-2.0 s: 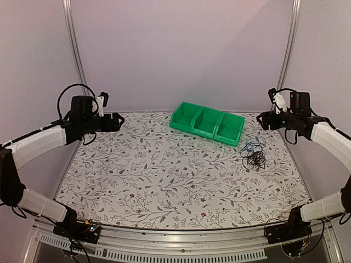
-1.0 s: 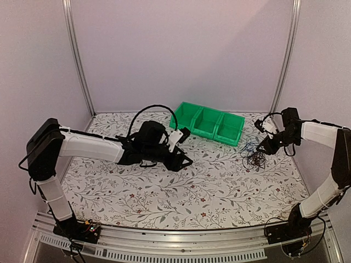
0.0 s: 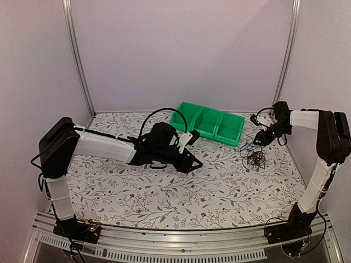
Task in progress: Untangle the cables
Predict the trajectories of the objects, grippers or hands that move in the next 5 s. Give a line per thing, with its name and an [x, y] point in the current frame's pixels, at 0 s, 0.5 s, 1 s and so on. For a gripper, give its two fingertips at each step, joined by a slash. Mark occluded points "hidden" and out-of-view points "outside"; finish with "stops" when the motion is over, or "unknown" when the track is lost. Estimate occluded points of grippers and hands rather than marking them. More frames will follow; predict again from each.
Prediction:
light blue cable: [251, 146] [252, 147] [251, 146] [254, 140] [258, 129] [254, 91] [259, 94] [245, 118] [235, 133] [231, 125] [229, 121]
robot's left gripper: [195, 159]/[202, 166] [196, 159]/[203, 166] [198, 160]/[205, 166] [212, 154]/[221, 161] [247, 143]/[256, 152] [246, 154]/[248, 156] [227, 157]/[234, 163] [205, 151]/[214, 161] [215, 123]/[228, 132] [207, 130]/[211, 131] [161, 142]/[165, 141]
robot's right gripper: [254, 143]/[259, 139] [256, 140]/[260, 136] [256, 145]/[257, 143] [264, 121]/[264, 121] [266, 115]/[266, 115] [279, 77]/[279, 76] [267, 88]/[267, 88] [255, 110]/[255, 110] [243, 125]/[243, 125] [243, 124]/[242, 124] [245, 112]/[245, 112]

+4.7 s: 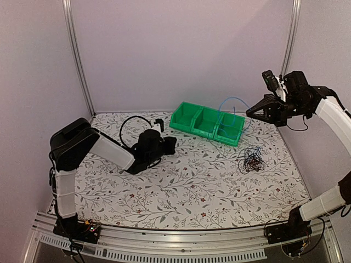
light blue cable: [229, 121] [229, 121] [229, 122] [228, 123] [229, 129] stops
robot's left gripper: [175, 140]/[177, 139] [162, 139]/[168, 138] [169, 138]/[176, 139] [166, 142]/[174, 144] [166, 142]/[173, 144] [167, 146]/[174, 148] [168, 146]/[175, 148] [174, 148]/[181, 150] [178, 150]/[185, 152] [179, 151]/[187, 153] [179, 152]/[187, 154]
robot's right gripper: [248, 114]/[248, 114] [240, 107]/[239, 107] [232, 100]/[232, 100] [234, 109]/[234, 109] [233, 121]/[233, 121] [232, 126]/[233, 126] [236, 120]/[241, 117] [253, 143]/[257, 139] [261, 149]/[266, 146] [260, 148]/[263, 144] [259, 147]/[259, 147]

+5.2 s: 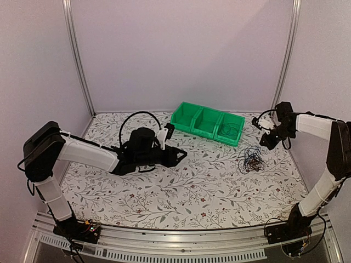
dark blue cable: [253, 153] [253, 153] [253, 153] [255, 140] [239, 126] [217, 147] [206, 154] [193, 164] [184, 170] [196, 169] [233, 157]
robot's left gripper: [179, 152]/[187, 155] [180, 153]/[187, 156] [180, 154]/[187, 157] [181, 156]/[188, 158] [205, 148]/[214, 155] [209, 131]/[219, 134] [204, 145]/[204, 146] [174, 169]/[174, 169] [172, 166]/[172, 166] [152, 154]/[152, 154] [122, 140]/[122, 140]
robot's right gripper: [261, 144]/[262, 143] [261, 152]/[265, 145] [259, 149]/[260, 147] [264, 140]/[264, 140] [252, 119]/[252, 118] [224, 139]/[224, 139] [217, 143]/[217, 143] [208, 163]/[209, 157] [191, 170]/[192, 163] [207, 179]/[207, 178] [244, 152]/[244, 152]

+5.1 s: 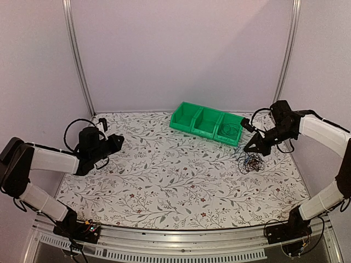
dark blue cable: [240, 155] [210, 155] [200, 151] [201, 147] [201, 145] [204, 128] [217, 105] [226, 93] [225, 94] [231, 98] [230, 119]
robot's left gripper: [123, 139]/[124, 138] [162, 143]/[169, 148] [182, 156]/[188, 163] [186, 156]/[194, 162] [191, 157]/[194, 159] [190, 166]/[191, 167] [186, 169]/[186, 169] [174, 166]/[181, 169] stops
robot's right gripper: [244, 150]/[244, 150] [222, 147]/[222, 147] [208, 139]/[208, 138] [208, 136]/[207, 135] [207, 135]/[207, 135] [211, 112]/[211, 111] [228, 85]/[228, 85] [236, 75]/[236, 75] [232, 80]/[233, 79] [233, 80]/[233, 80] [235, 100]/[235, 100]

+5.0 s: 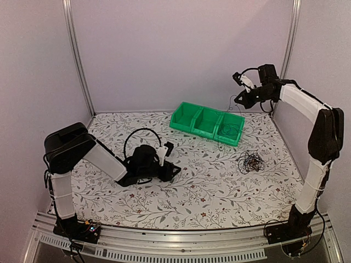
dark blue cable: [230, 119] [231, 121] [231, 126] [231, 125] [229, 124] [226, 132] [232, 108] [233, 99] [237, 106] [237, 114] [237, 121]
robot's right gripper: [236, 101]/[236, 100] [239, 104]/[239, 104] [240, 111]/[240, 110] [238, 112]/[238, 112] [232, 105]/[232, 105] [233, 122]/[233, 122] [237, 85]/[237, 85] [238, 83]/[238, 82] [239, 96]/[239, 95] [240, 103]/[240, 103] [242, 109]/[243, 109]

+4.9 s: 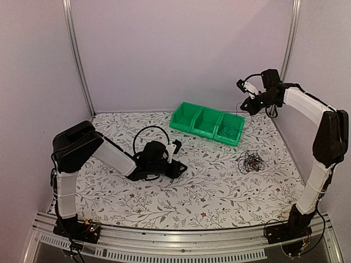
dark blue cable: [237, 121] [233, 124] [228, 127] [228, 130] stops
black cable: [251, 161] [251, 161] [251, 161] [251, 161] [251, 161] [251, 161] [251, 161] [251, 161] [251, 161] [250, 156] [249, 119]
robot's left gripper: [180, 166]/[187, 169] [180, 166]/[187, 169] [180, 166]/[187, 169] [180, 166]/[187, 169] [178, 167]/[185, 170] [173, 155]/[181, 159] [183, 149]/[190, 154] [219, 160]/[225, 166] [207, 170]/[213, 176] [203, 168]/[210, 174] [216, 142]/[226, 150]
robot's right gripper: [242, 108]/[242, 108] [238, 109]/[239, 108] [227, 115]/[227, 115] [224, 122]/[224, 122] [228, 129]/[228, 128] [234, 131]/[241, 122] [254, 126]/[266, 115] [254, 142]/[260, 134] [248, 155]/[252, 148] [251, 145]/[252, 145] [259, 95]/[259, 94]

